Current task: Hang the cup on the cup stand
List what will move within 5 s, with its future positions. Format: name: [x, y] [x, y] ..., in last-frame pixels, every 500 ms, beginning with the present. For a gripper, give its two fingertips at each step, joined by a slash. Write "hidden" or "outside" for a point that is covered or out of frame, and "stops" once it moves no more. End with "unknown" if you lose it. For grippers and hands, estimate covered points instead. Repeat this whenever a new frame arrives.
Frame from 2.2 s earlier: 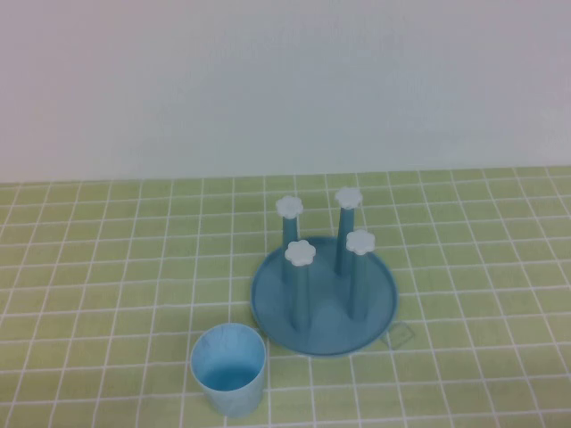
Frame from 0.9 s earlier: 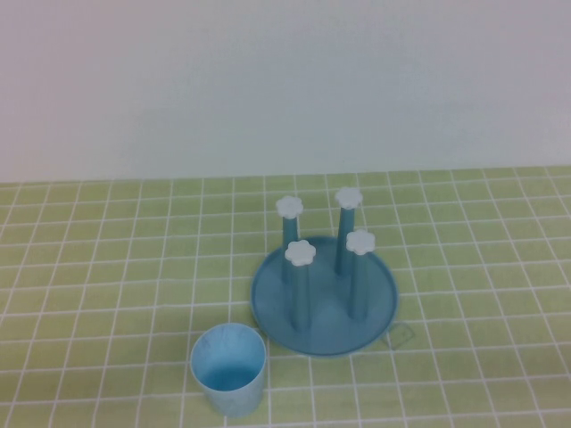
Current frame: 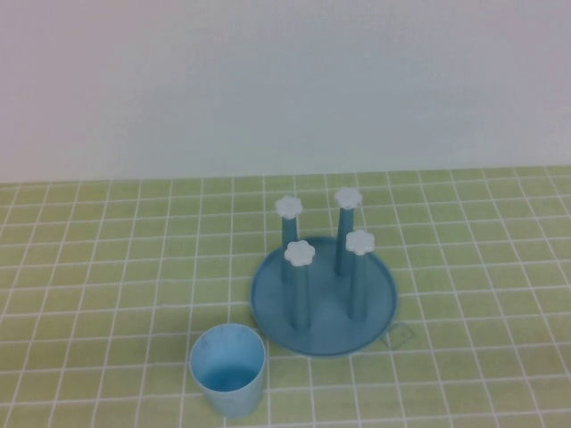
light blue plastic cup: [229, 369] [229, 369] [229, 369] [229, 369] [229, 369] [225, 369] [224, 382] [322, 299] [425, 259] [491, 298] [545, 328]
robot's left gripper: outside outside outside [102, 309]/[127, 312] [167, 333]/[191, 341] [189, 341]/[212, 352] [206, 367]/[206, 367] [250, 333]/[250, 333] [442, 250]/[442, 250] [531, 330]/[531, 330] [530, 318]/[530, 318]

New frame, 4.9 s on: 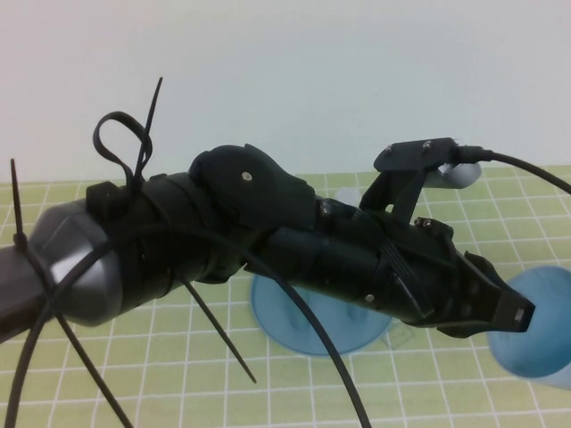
light blue plastic cup: [544, 328] [546, 329] [547, 329] [546, 331] [547, 334] [552, 332] [554, 327] [554, 323] [554, 322] [541, 322] [536, 266]
robot's left gripper: [531, 319]/[531, 319] [528, 325]/[529, 325] [536, 319]/[536, 319] [540, 320]/[540, 320] [491, 296]/[518, 304] [546, 305]/outside [566, 323]/outside [555, 342]/outside [568, 361]/[568, 361] outside [555, 293]/[555, 293]
robot's right gripper: outside [554, 396]/[569, 309] [554, 390]/[569, 307] [554, 387]/[569, 310] [554, 388]/[569, 311] [562, 394]/outside [560, 383]/outside [558, 380]/outside [557, 380]/outside [553, 381]/outside outside

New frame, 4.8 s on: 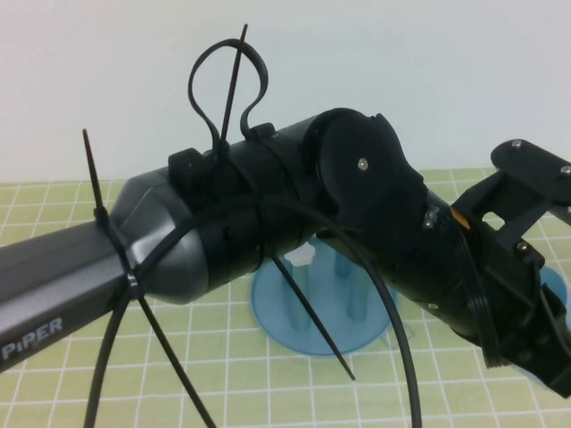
light blue plastic cup: [531, 323] [543, 182] hidden hidden hidden hidden hidden hidden hidden hidden hidden
robot's left gripper: [562, 349]/[562, 349] [546, 184]/[546, 184] outside outside outside outside outside outside outside outside outside

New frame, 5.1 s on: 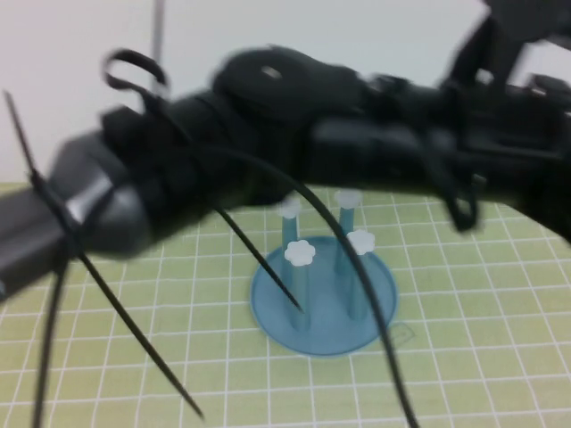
light blue plastic cup: hidden hidden [475, 78] [390, 106] [290, 169] [294, 204] [295, 215] [297, 226] stops
robot's left gripper: outside [404, 122]/[404, 122] [200, 109]/[200, 109] [94, 173]/[94, 173] [82, 226]/[82, 226] [81, 215]/[81, 215] [84, 212]/[84, 212] outside outside outside outside
robot's right gripper: outside outside [546, 45]/[555, 64] [381, 68]/[406, 68] [259, 145]/[292, 130] [262, 194]/[293, 176] [261, 208]/[293, 184] [259, 211]/[291, 185] [310, 18]/[325, 7] outside outside

